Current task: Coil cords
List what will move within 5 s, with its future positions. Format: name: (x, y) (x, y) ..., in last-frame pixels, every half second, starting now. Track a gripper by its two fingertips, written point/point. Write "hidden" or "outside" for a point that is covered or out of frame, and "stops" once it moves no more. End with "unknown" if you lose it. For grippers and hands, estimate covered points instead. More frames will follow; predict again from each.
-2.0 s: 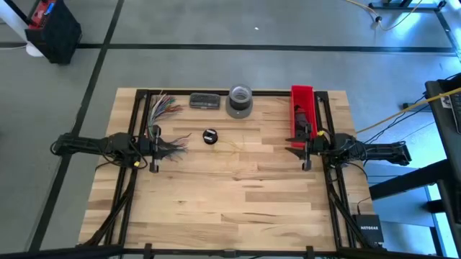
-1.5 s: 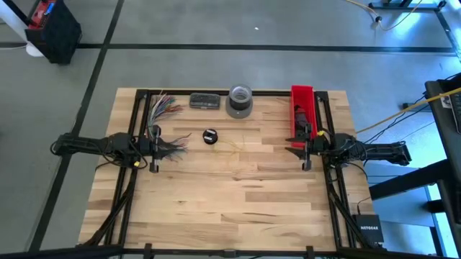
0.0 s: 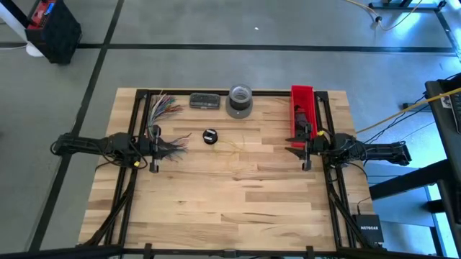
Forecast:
robot's left gripper: (178, 148)/(178, 150) (178, 148)/(178, 150) (178, 148)/(178, 150) (178, 147)/(178, 149) (175, 131)/(176, 134) (187, 126)/(187, 128) (190, 127)/(191, 130) (190, 127)/(191, 129) (190, 127)/(191, 129) (198, 134)/(199, 137) (204, 137)/(205, 140)
robot's right gripper: (284, 148)/(285, 141) (284, 148)/(285, 141) (284, 148)/(285, 141) (284, 149)/(285, 141) (291, 133)/(291, 126) (250, 130)/(252, 123) (218, 142)/(217, 136) (214, 137)/(213, 133) (211, 132)/(211, 132) (210, 132)/(210, 132) (212, 139)/(212, 139)

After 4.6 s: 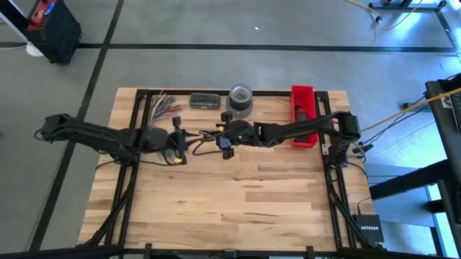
black wire spool: (209, 136) (209, 139) (209, 142) (204, 128) (199, 119) (199, 118) (199, 118) (199, 118) (200, 119) (207, 125) (210, 113)
thin yellow wire: (232, 150) (231, 152) (231, 154) (226, 151) (222, 150) (222, 151) (223, 151) (224, 152) (224, 153) (227, 157) (229, 157)
robot's left gripper: (202, 137)/(202, 139) (204, 137)/(205, 139) (205, 139)/(205, 140) (199, 125)/(199, 125) (192, 117)/(192, 117) (192, 117)/(192, 117) (192, 117)/(192, 117) (193, 117)/(193, 117) (193, 117)/(193, 117) (202, 125)/(202, 125) (203, 111)/(203, 111)
robot's right gripper: (210, 134)/(210, 134) (212, 139)/(212, 139) (211, 141)/(211, 141) (231, 137)/(233, 131) (218, 130)/(220, 124) (217, 130)/(218, 128) (218, 128)/(218, 128) (220, 134)/(221, 128) (220, 130)/(220, 130) (214, 129)/(214, 129) (210, 130)/(210, 130)

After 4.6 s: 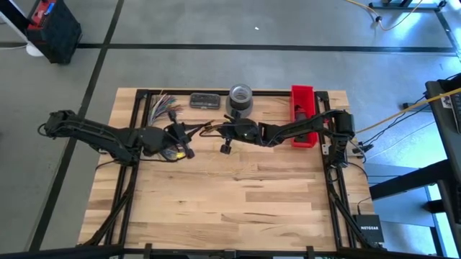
black wire spool: (209, 127) (210, 110) (204, 120) (198, 128) (200, 117) (211, 118) (204, 122) (201, 126) stops
robot's left gripper: (203, 125)/(203, 125) (203, 108)/(203, 108) (198, 121)/(198, 121) (193, 124)/(193, 124) (196, 116)/(196, 116) (207, 117)/(207, 117) (197, 121)/(197, 121) stops
robot's right gripper: (213, 128)/(214, 128) (210, 130)/(210, 130) (221, 122)/(222, 122) (228, 116)/(228, 115) (213, 130)/(213, 130) (202, 135)/(202, 135) (214, 126)/(214, 126) (218, 123)/(218, 123) (221, 132)/(223, 125) (208, 144)/(209, 136) (197, 140)/(198, 134)

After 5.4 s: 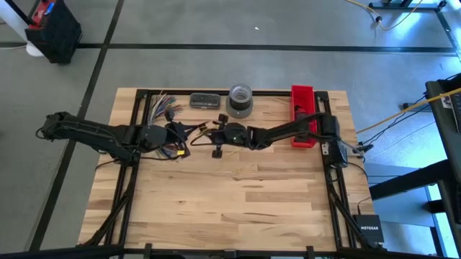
black wire spool: (203, 127) (202, 129) (206, 131) (208, 125) (209, 120) (209, 117) (212, 121) (211, 121) (209, 124) (206, 128) (204, 131)
robot's left gripper: (197, 127)/(197, 127) (196, 128)/(196, 128) (201, 129)/(201, 129) (203, 124)/(203, 124) (203, 116)/(203, 116) (202, 115)/(202, 115) (207, 120)/(207, 120) (206, 118)/(206, 118) (206, 120)/(206, 120) (207, 124)/(207, 124) (200, 132)/(200, 132)
robot's right gripper: (203, 133)/(204, 132) (220, 122)/(220, 122) (222, 123)/(222, 123) (219, 126)/(219, 126) (218, 129)/(218, 129) (216, 135)/(216, 134) (208, 134)/(208, 134) (203, 137)/(203, 137) (198, 139)/(198, 138) (203, 131)/(203, 131) (208, 135)/(208, 134)

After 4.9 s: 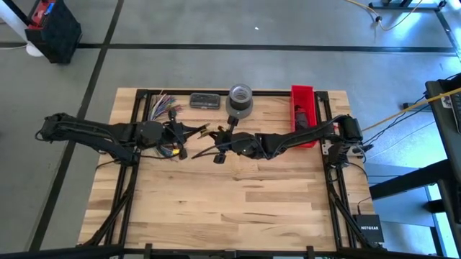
black wire spool: (205, 131) (204, 131) (203, 131) (202, 132) (202, 132) (199, 128) (200, 125) stops
thin yellow wire: (233, 154) (233, 154) (233, 154) (233, 154) (233, 153) (233, 150) (233, 146) (233, 143) stops
robot's left gripper: (200, 131)/(200, 131) (199, 128)/(199, 128) (199, 128)/(199, 128) (199, 129)/(199, 129) (198, 130)/(198, 130) (194, 125)/(194, 125) (195, 122)/(195, 122) stops
robot's right gripper: (209, 132)/(209, 131) (218, 138)/(220, 130) (205, 144)/(206, 137) (207, 138)/(207, 138) (220, 125)/(220, 124) (223, 124)/(223, 124) (229, 121)/(229, 121) (231, 118)/(231, 118) (229, 118)/(229, 118) stops

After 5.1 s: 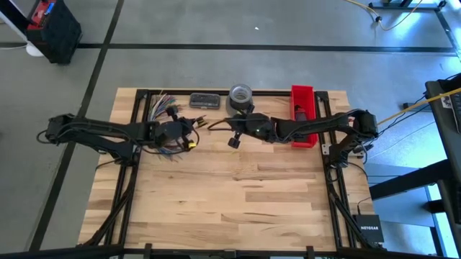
black wire spool: (201, 122) (208, 120) (212, 119) (207, 125) (205, 127) (205, 127) (205, 127) (205, 127) (205, 127) (202, 130) (200, 132)
robot's left gripper: (196, 120)/(196, 120) (208, 118)/(208, 118) (206, 118)/(206, 118) (200, 126)/(200, 126) (201, 126)/(201, 126) (200, 126)/(200, 126) (200, 125)/(200, 125) (200, 126)/(200, 126) (200, 126)/(200, 126) (197, 129)/(197, 129) (196, 126)/(196, 126)
robot's right gripper: (223, 120)/(223, 120) (210, 130)/(210, 129) (207, 131)/(207, 131) (211, 128)/(211, 128) (211, 131)/(213, 127) (224, 140)/(225, 133) (208, 147)/(209, 140) (199, 157)/(199, 150) (198, 152)/(198, 151) (213, 133)/(213, 133) (221, 127)/(221, 127)

